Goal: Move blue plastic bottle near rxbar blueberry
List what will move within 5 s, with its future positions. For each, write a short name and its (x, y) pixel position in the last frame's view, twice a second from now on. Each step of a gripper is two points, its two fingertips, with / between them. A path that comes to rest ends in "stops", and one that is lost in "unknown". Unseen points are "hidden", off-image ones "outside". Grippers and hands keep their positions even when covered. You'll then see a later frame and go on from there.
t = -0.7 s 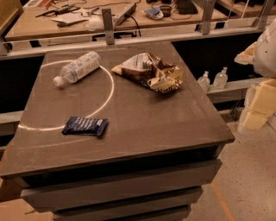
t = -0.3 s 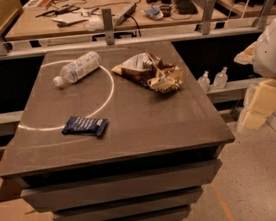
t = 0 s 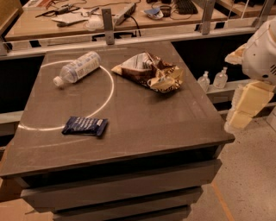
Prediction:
robot gripper: (230, 131)/(226, 60) (200, 121)/(197, 56) (177, 114)/(174, 48) (156, 109)/(152, 39) (135, 103)/(131, 29) (130, 101)/(120, 32) (122, 96)/(106, 32) (114, 90)/(93, 31) (105, 85)/(82, 30) (98, 82)/(74, 30) (96, 79)/(69, 30)

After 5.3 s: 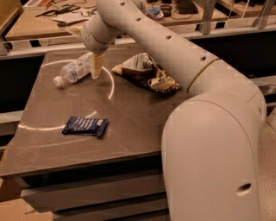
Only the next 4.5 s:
clear plastic bottle with blue label: (79, 69) (79, 69) (78, 69) (66, 69) (59, 72) (63, 70) (65, 70) stops
robot gripper: (95, 78)/(67, 29) (91, 78)/(65, 36) (81, 76)/(63, 49) (68, 75)/(57, 60) (63, 76)/(51, 64) (67, 64)/(61, 60) (72, 54)/(67, 53) (75, 45)/(71, 44) (77, 37)/(73, 35) (78, 42)/(66, 25)

